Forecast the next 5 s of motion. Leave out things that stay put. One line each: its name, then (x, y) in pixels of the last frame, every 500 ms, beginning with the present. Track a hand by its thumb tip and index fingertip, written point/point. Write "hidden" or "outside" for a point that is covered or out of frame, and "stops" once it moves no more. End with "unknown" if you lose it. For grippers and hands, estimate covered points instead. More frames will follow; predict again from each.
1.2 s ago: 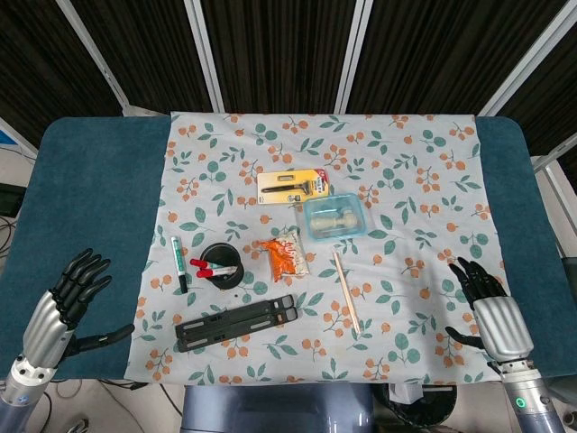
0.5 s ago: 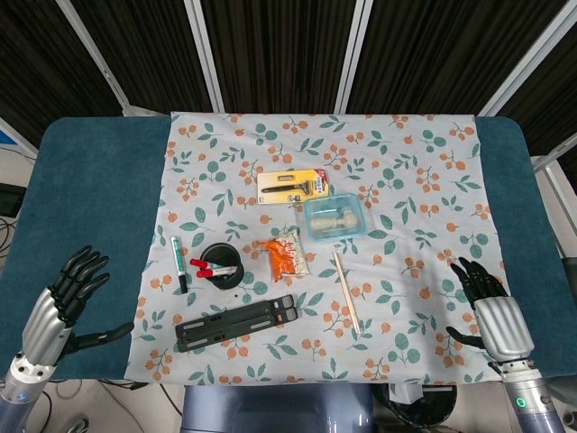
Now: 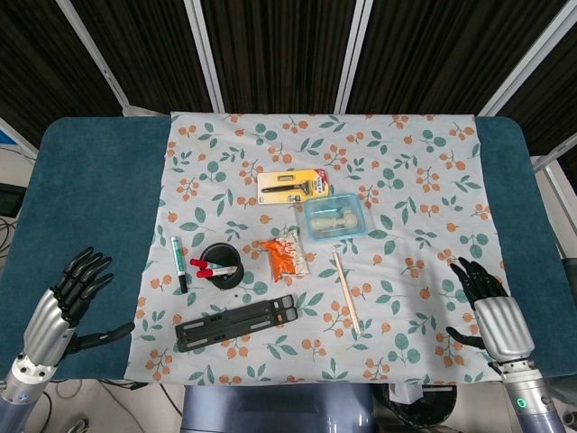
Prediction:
green marker with black cap: (179, 265) (179, 265) (179, 265) (179, 265) (179, 265) (179, 265) (179, 266) (177, 267) (169, 259) (146, 236) (192, 238)
left robot hand: (134, 325)/(113, 275) (130, 296)/(121, 243) (128, 268)/(138, 223) (142, 262)/(158, 233) (159, 266)/(175, 243) (168, 268)/(183, 249) (173, 270)/(187, 254) (174, 270)/(185, 257) (171, 263)/(176, 252) (145, 241)/(145, 230) (192, 247)/(190, 234)

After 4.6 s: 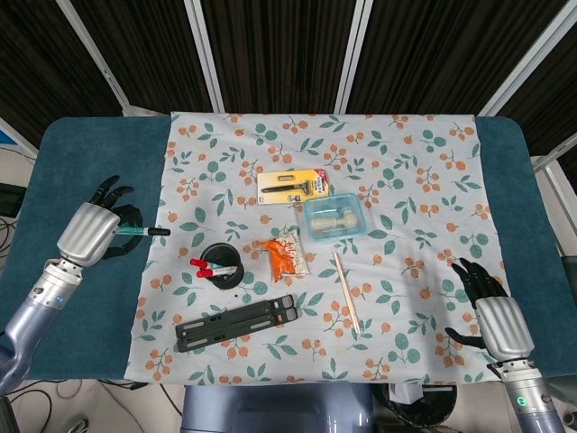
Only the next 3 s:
green marker with black cap: (142, 231) (205, 240) (225, 244) (234, 250) (231, 260) stops
left robot hand: (140, 236)/(139, 225) (206, 250)/(203, 236) (215, 262)/(223, 240) (222, 268)/(232, 246) (221, 270)/(226, 248) (220, 267)/(230, 226) (158, 271)/(149, 204)

